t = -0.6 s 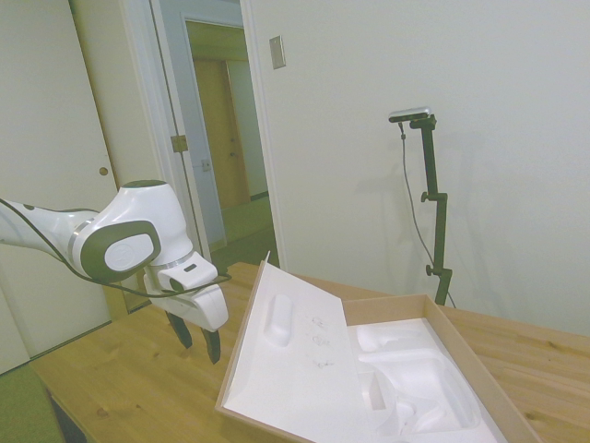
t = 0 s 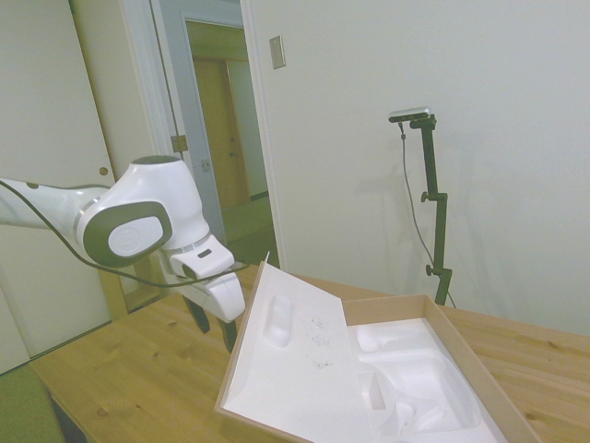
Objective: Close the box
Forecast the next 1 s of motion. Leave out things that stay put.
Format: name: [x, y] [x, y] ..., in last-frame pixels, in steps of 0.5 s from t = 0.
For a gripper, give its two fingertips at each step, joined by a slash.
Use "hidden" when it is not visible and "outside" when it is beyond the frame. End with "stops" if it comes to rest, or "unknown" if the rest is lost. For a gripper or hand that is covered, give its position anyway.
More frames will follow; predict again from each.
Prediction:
brown cardboard box with hinged lid: [365, 369] [419, 364] [433, 370]
gripper: [233, 348]/[209, 330] [356, 300]/[324, 270] [363, 297]/[332, 272]

